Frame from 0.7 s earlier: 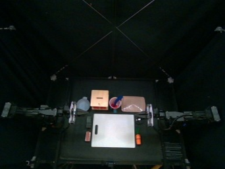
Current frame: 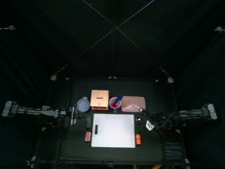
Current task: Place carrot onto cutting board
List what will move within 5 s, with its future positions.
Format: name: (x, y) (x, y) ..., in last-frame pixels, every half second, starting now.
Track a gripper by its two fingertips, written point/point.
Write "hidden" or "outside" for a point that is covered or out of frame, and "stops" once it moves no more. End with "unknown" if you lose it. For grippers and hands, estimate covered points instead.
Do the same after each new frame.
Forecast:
orange toy carrot: (138, 137) (138, 137) (138, 137) (138, 137) (138, 137) (130, 134) (118, 129) (114, 129) stops
right gripper: (140, 126)/(136, 118) (140, 131)/(136, 122) (140, 136)/(135, 126) (138, 138)/(138, 132) (137, 140)/(140, 138) (129, 137)/(133, 135) (117, 132)/(121, 130) (113, 131)/(117, 130) (111, 131)/(117, 129) (114, 130)/(122, 128) (120, 129)/(128, 126)

